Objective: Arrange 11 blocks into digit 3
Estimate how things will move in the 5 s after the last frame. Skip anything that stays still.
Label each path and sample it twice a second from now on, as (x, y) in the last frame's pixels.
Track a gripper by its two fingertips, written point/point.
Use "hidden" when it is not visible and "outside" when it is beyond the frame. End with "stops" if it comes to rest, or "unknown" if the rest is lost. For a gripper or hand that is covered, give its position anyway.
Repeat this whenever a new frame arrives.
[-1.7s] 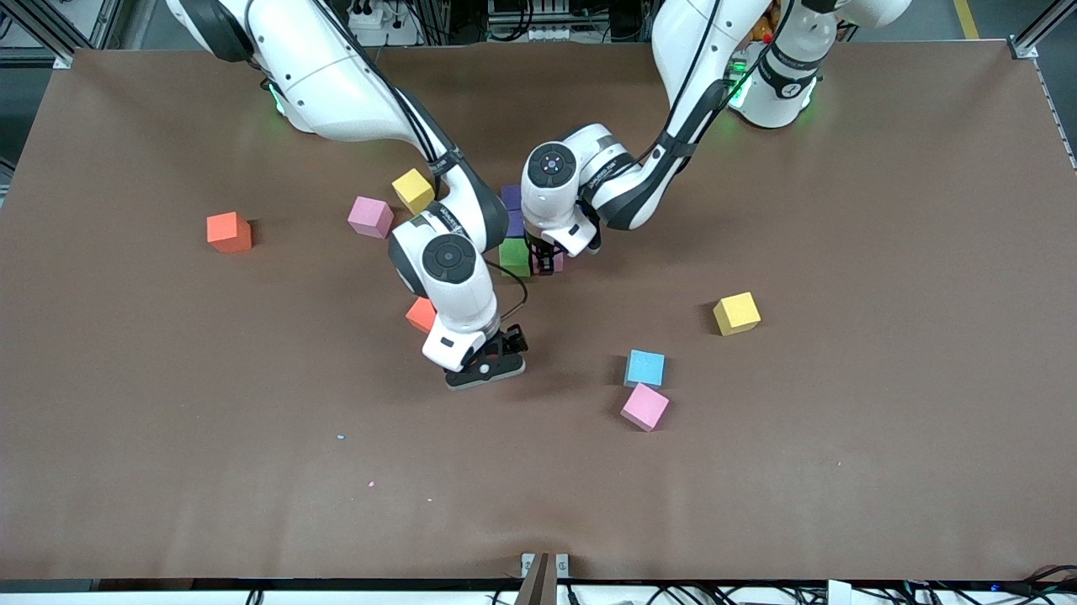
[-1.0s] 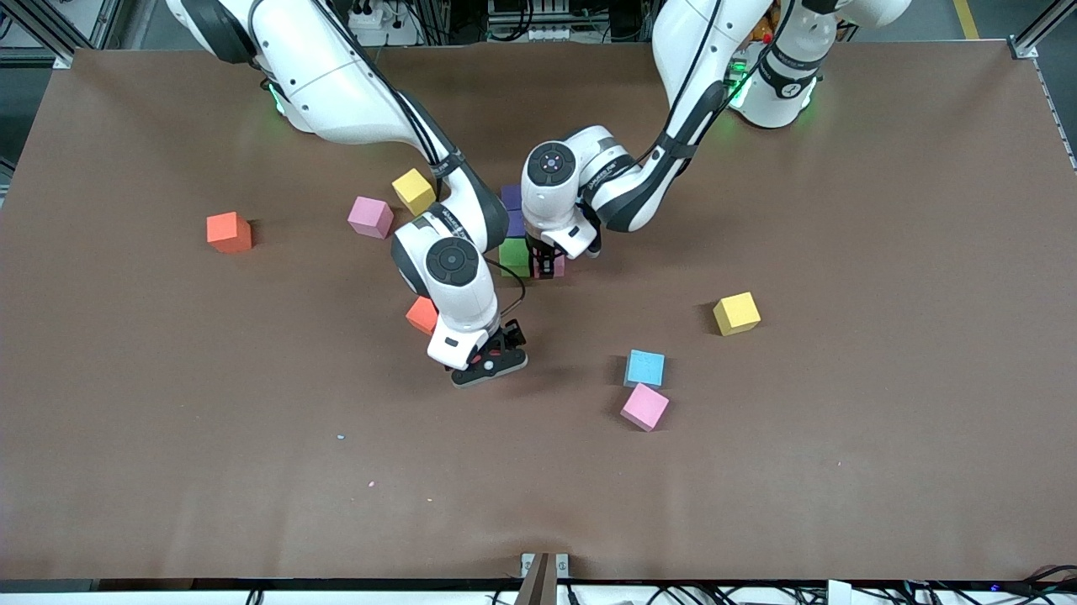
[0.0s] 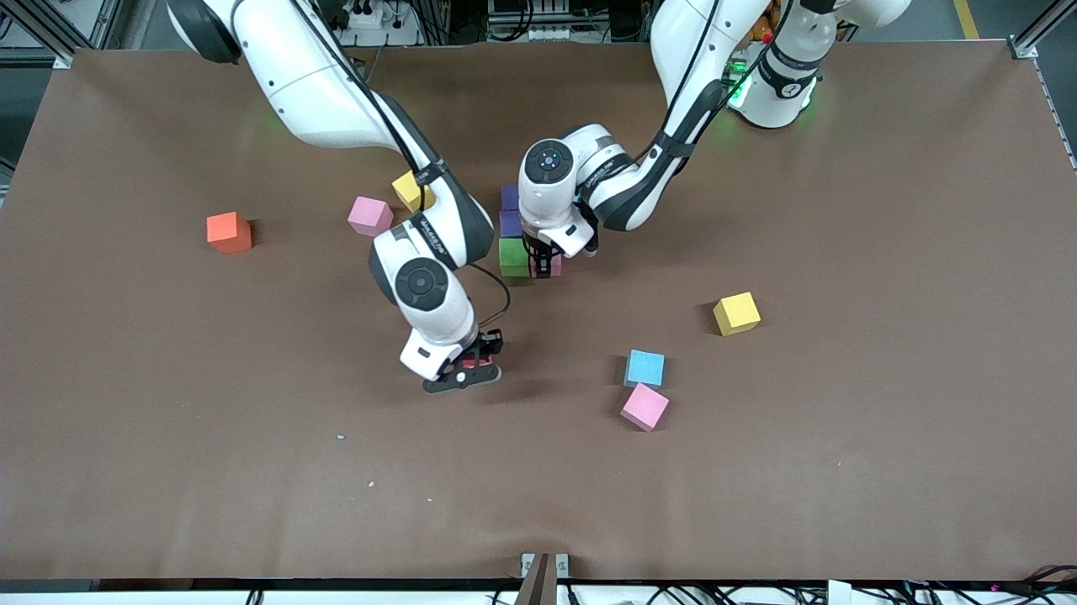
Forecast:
red block: (475, 353) (475, 352) (475, 351) (477, 348) (490, 341) (512, 322) (514, 308) (514, 295) (513, 286) stops
robot's left gripper: (541, 271)/(540, 247) (541, 272)/(540, 247) (542, 279)/(540, 240) (539, 274)/(538, 236) (553, 274)/(553, 234) (619, 334)/(624, 290) (617, 344)/(648, 313) (629, 347)/(673, 335) (628, 351)/(675, 352) (630, 358)/(675, 362) (627, 364)/(672, 367)
robot's right gripper: (459, 363)/(484, 358) (455, 353)/(479, 348) (457, 350)/(482, 345) (461, 346)/(486, 343) (472, 340)/(497, 339) (498, 323)/(523, 323) (500, 312)/(525, 312) (497, 295)/(522, 294) (495, 295)/(520, 296) (501, 290)/(525, 291) (501, 287)/(525, 287)

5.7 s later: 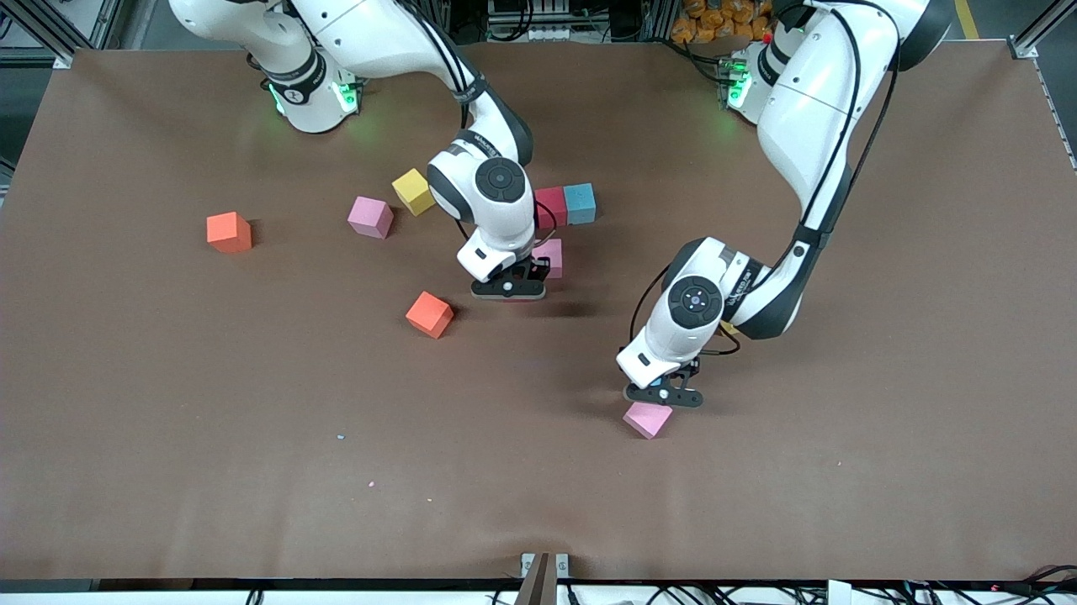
light blue block: hidden (641, 357) (638, 315) (629, 281) (615, 271) (602, 265) (591, 268) (585, 269) (582, 266) (578, 262) (576, 259)
orange block: (429, 314) (429, 314) (429, 314) (429, 314) (430, 315) (431, 316) (432, 317) (439, 315) (457, 317) (477, 321) (488, 328)
robot's left gripper: (635, 374)/(664, 377) (625, 355)/(652, 347) (624, 315)/(645, 297) (624, 293)/(631, 268) (611, 281)/(610, 255) (596, 272)/(593, 247) (588, 278)/(584, 253) (583, 281)/(580, 257) (577, 276)/(574, 252) (575, 274)/(572, 249) (573, 273)/(570, 235)
robot's right gripper: (502, 286)/(526, 286) (494, 285)/(532, 285) (490, 288)/(534, 288) (445, 302)/(491, 310) (408, 309)/(448, 330) (410, 306)/(444, 333) (412, 304)/(443, 327) (422, 309)/(443, 319) (439, 314)/(463, 318) (465, 321)/(490, 322) (471, 324)/(497, 325)

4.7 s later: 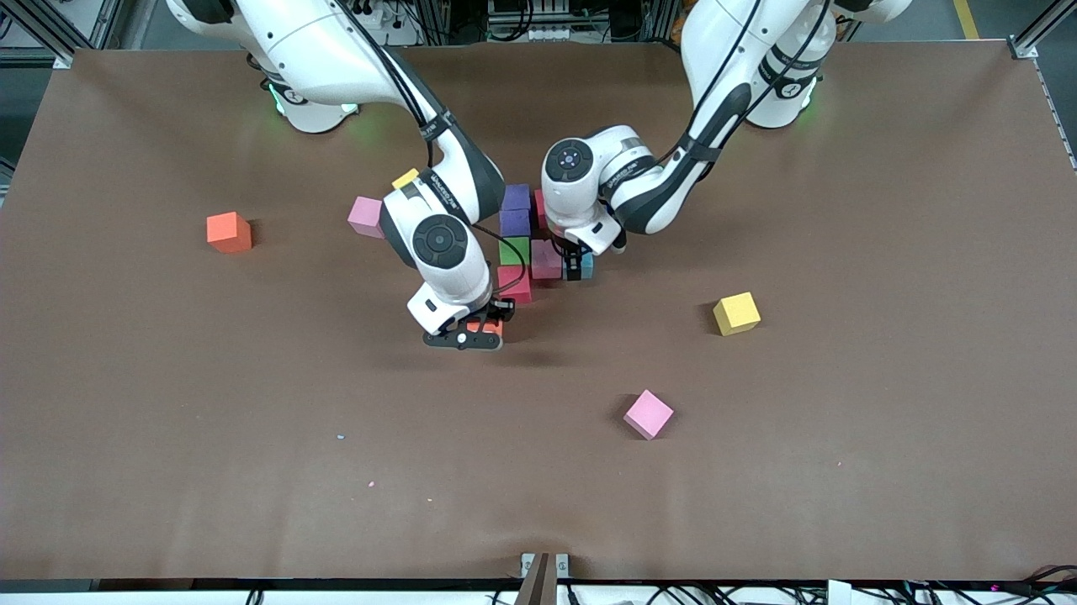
orange block: (485, 323) (490, 331) (502, 330) (508, 325) stops
robot's left gripper: (573, 274)/(570, 242) (577, 272)/(574, 234) (592, 266)/(592, 227) (631, 303)/(635, 260) (650, 344)/(667, 300) (662, 397)/(684, 355) (664, 425)/(686, 384) (657, 438)/(679, 398) (651, 438)/(673, 400) (644, 439)/(667, 401) (637, 427)/(646, 402)
robot's right gripper: (469, 320)/(494, 321) (473, 328)/(498, 329) (486, 328)/(511, 328) (496, 321)/(520, 321) (502, 316)/(527, 315) (501, 316)/(526, 316) (491, 315)/(535, 314) (488, 312)/(534, 313) (413, 325)/(463, 327) (303, 355)/(355, 355) (177, 366)/(234, 368)

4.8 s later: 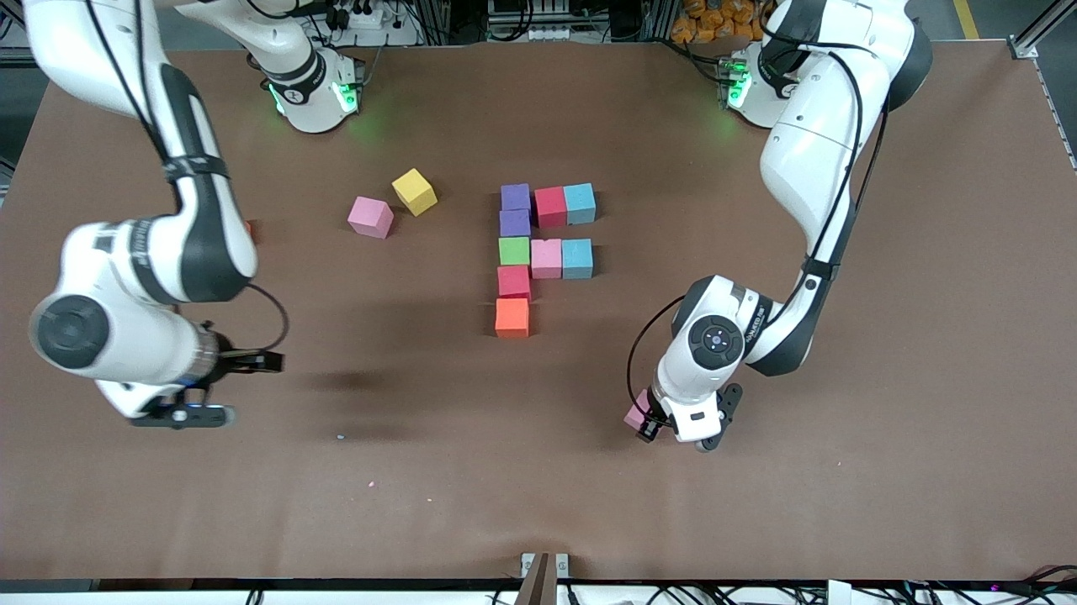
pink block: (648, 413) (625, 386) (603, 358) (580, 338) (558, 321) (551, 317) stops
robot's left gripper: (646, 432)/(659, 407) (623, 415)/(628, 389) (612, 376)/(610, 350) (583, 349)/(578, 324) (563, 333)/(561, 309) (557, 332)/(555, 308) (552, 330)/(551, 305) (550, 334)/(548, 293) (555, 323)/(557, 281) (628, 334)/(634, 290) (711, 338)/(715, 292)
robot's right gripper: (220, 365)/(275, 366) (118, 356)/(179, 360) (60, 327)/(126, 333) (31, 287)/(97, 295) (14, 237)/(83, 246) (14, 258)/(83, 267) (24, 263)/(93, 271) outside/(60, 269) stops

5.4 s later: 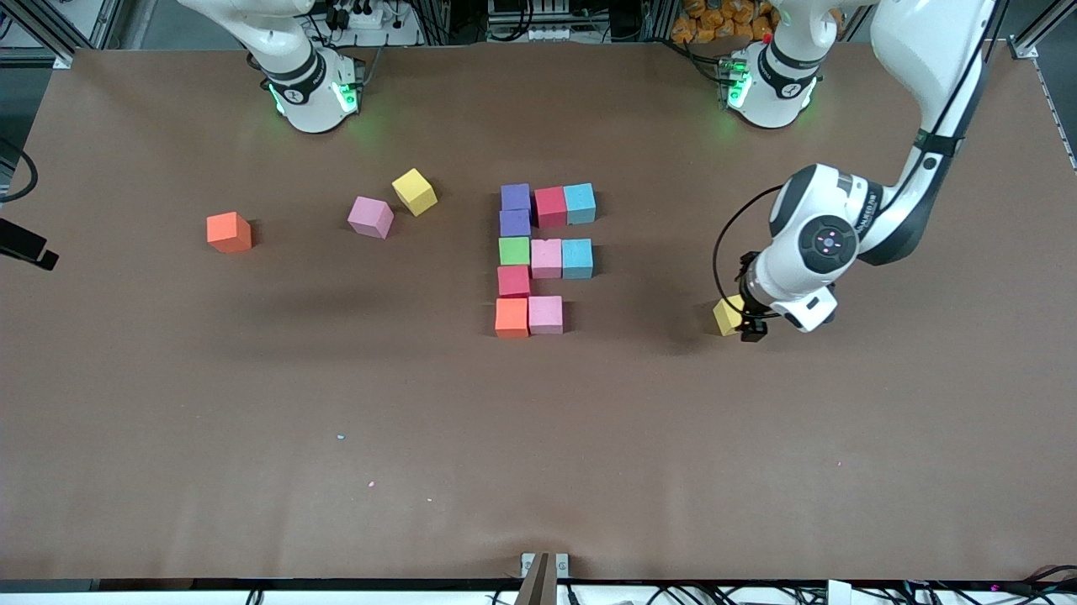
yellow block: (735, 313) (734, 313) (733, 311) (728, 311) (673, 330) (612, 331) (581, 320) (579, 315) stops
robot's left gripper: (742, 329)/(740, 284) (745, 327)/(740, 283) (739, 326)/(736, 282) (734, 324)/(733, 296) (684, 346)/(681, 320) (618, 348)/(617, 322) (581, 333)/(581, 309) (581, 329)/(581, 305) (581, 324)/(580, 300) (581, 331)/(579, 292) (584, 330)/(581, 287)
robot's right gripper: outside/(54, 263) outside/(53, 263) outside/(54, 263) (9, 241)/(72, 251) (12, 236)/(75, 245) (4, 235)/(68, 244) stops

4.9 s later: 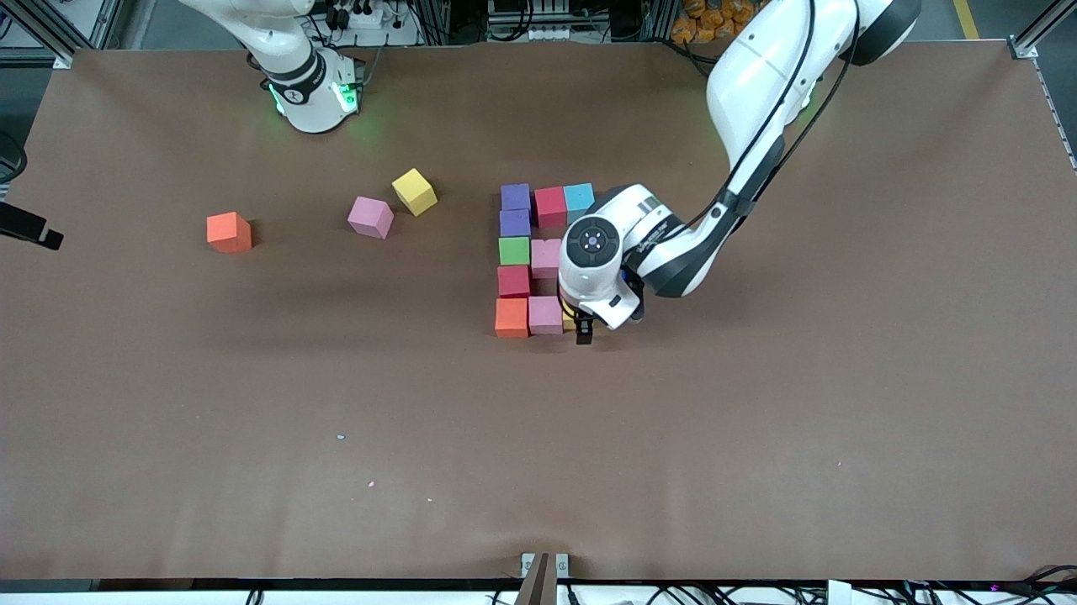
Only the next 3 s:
robot's left gripper: (582, 333)/(580, 290) (594, 325)/(594, 277) (647, 337)/(661, 287) (736, 307)/(771, 264) (864, 253)/(925, 225) (971, 221)/(1041, 210) (916, 221)/(985, 217)

